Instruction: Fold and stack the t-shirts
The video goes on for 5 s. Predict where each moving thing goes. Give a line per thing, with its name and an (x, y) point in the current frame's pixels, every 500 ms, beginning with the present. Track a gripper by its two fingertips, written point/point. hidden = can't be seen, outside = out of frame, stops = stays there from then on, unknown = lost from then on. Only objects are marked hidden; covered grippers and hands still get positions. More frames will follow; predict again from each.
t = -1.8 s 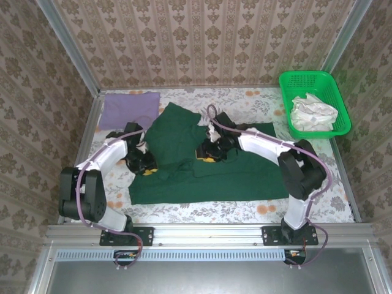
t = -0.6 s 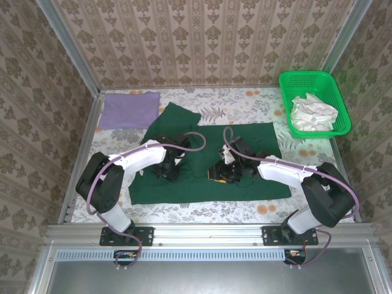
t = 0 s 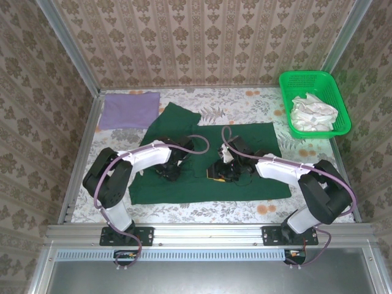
robot's left gripper: (164, 175)/(168, 177) (166, 168)/(167, 168) (161, 152)/(165, 155) (144, 147)/(154, 149) (157, 156)/(167, 156) (160, 156)/(168, 156) (161, 157)/(164, 157) (159, 153)/(160, 153) (155, 152)/(159, 153) (139, 146)/(151, 146) (158, 179)/(168, 178)
robot's right gripper: (208, 176)/(214, 178) (208, 176)/(214, 178) (211, 177)/(217, 178) (202, 169)/(208, 171) (186, 164)/(194, 165) (187, 163)/(193, 163) (189, 164)/(195, 164) (191, 163)/(192, 163) (195, 161)/(195, 161) (211, 152)/(223, 154) (244, 182)/(253, 186)

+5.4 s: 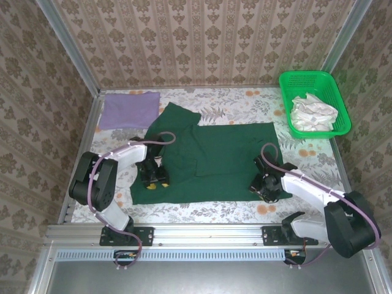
dark green t-shirt: (208, 160) (203, 165) (205, 170) stops
robot's left gripper: (155, 188)/(164, 186) (149, 193)/(161, 192) (144, 187)/(157, 186) (166, 108)/(178, 105) (163, 102)/(172, 100) (169, 106)/(177, 105) (169, 107)/(176, 107) (170, 108)/(174, 108) (171, 109)/(171, 109) (176, 110)/(176, 110) (180, 108)/(180, 108)
robot's right gripper: (253, 191)/(261, 197) (246, 201)/(253, 206) (251, 206)/(261, 213) (236, 155)/(251, 159) (240, 146)/(256, 150) (238, 141)/(253, 146) (239, 140)/(254, 146) (241, 141)/(255, 146) (246, 139)/(260, 145) (263, 136)/(273, 141) (269, 129)/(278, 133)

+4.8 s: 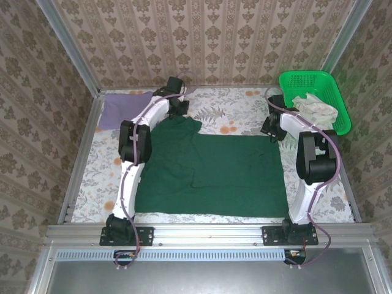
dark green t-shirt: (205, 170) (205, 170) (206, 172) (207, 175) (208, 179) (208, 180) (208, 180) (208, 180) (208, 180) (208, 178) (206, 170)
robot's left gripper: (182, 111)/(182, 111) (177, 106)/(177, 106) (171, 116)/(171, 116) (154, 141)/(154, 141) (139, 155)/(139, 155) (136, 158)/(136, 158) (136, 158)/(136, 158) (136, 158)/(136, 158) (137, 158)/(137, 158) (143, 133)/(143, 133) (157, 101)/(157, 101)
robot's right gripper: (267, 132)/(277, 136) (266, 131)/(275, 137) (264, 131)/(276, 138) (265, 133)/(277, 140) (265, 135)/(277, 142) (265, 132)/(275, 138) (265, 134)/(273, 139) (266, 134)/(272, 137) (268, 135)/(269, 136) (270, 129)/(270, 129) (276, 132)/(277, 132)

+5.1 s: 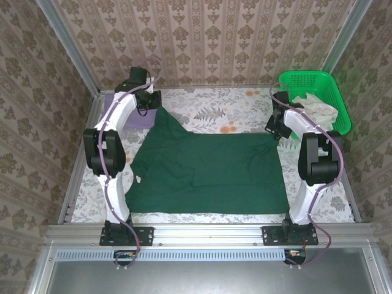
dark green t-shirt: (205, 168) (205, 169) (206, 175) (207, 178) (207, 181) (207, 183) (207, 183) (206, 181) stops
robot's left gripper: (159, 104)/(159, 104) (162, 107)/(162, 107) (156, 131)/(156, 131) (145, 147)/(145, 147) (140, 155)/(141, 154) (119, 151)/(124, 148) (154, 149)/(156, 148) (143, 153)/(148, 152) (136, 146)/(146, 142) (144, 160)/(150, 157) (145, 161)/(151, 158)
robot's right gripper: (277, 133)/(277, 133) (276, 135)/(276, 135) (276, 148)/(277, 149) (281, 159)/(281, 159) (280, 164)/(281, 164) (283, 162)/(289, 167) (260, 158)/(265, 160) (260, 152)/(269, 157) (208, 149)/(217, 150) (169, 182)/(174, 181) (169, 179)/(175, 177)

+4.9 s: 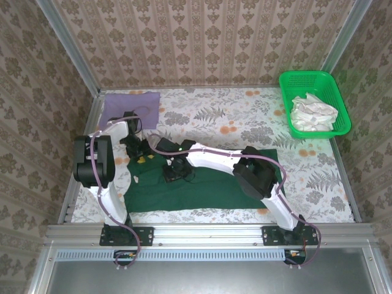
dark green t-shirt: (205, 179) (205, 179) (205, 179) (205, 179) (204, 179) (202, 177) (200, 176) (200, 175) (214, 169) (236, 162) (238, 159)
robot's left gripper: (145, 161)/(151, 158) (145, 161)/(151, 158) (145, 161)/(151, 158) (144, 161)/(150, 158) (144, 160)/(150, 157) (143, 158)/(150, 155) (140, 152)/(150, 148) (151, 152)/(159, 149) (176, 143)/(184, 141) (211, 123)/(220, 121) (207, 105)/(218, 102)
robot's right gripper: (169, 179)/(176, 177) (171, 179)/(176, 178) (174, 179)/(175, 178) (173, 180)/(173, 179) (180, 182)/(180, 181) (184, 185)/(185, 184) (194, 167)/(203, 166) (239, 157)/(247, 160) (255, 163)/(263, 169) (267, 158)/(278, 165) (235, 176)/(245, 178)

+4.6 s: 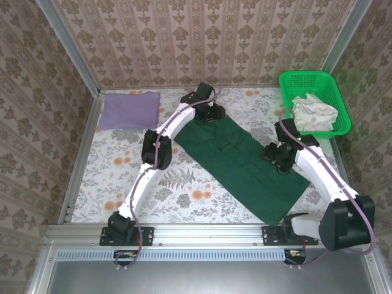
dark green t-shirt: (241, 160) (237, 159) (234, 157) (228, 156) (221, 155) (217, 154) (221, 157) stops
robot's left gripper: (213, 119)/(222, 117) (202, 102)/(213, 98) (161, 110)/(176, 103) (156, 131)/(170, 125) (174, 130)/(186, 126) (185, 121)/(196, 117) (200, 121)/(212, 118) (189, 117)/(201, 113) (185, 116)/(195, 113) (197, 109)/(204, 107) (199, 109)/(205, 105)
robot's right gripper: (264, 158)/(275, 165) (231, 176)/(241, 177) (215, 168)/(224, 171) (188, 162)/(197, 166) (209, 144)/(219, 149) (236, 163)/(244, 168) (242, 173)/(250, 181) (238, 165)/(247, 172) (248, 172)/(258, 179) (243, 125)/(246, 127) (235, 117)/(236, 118)

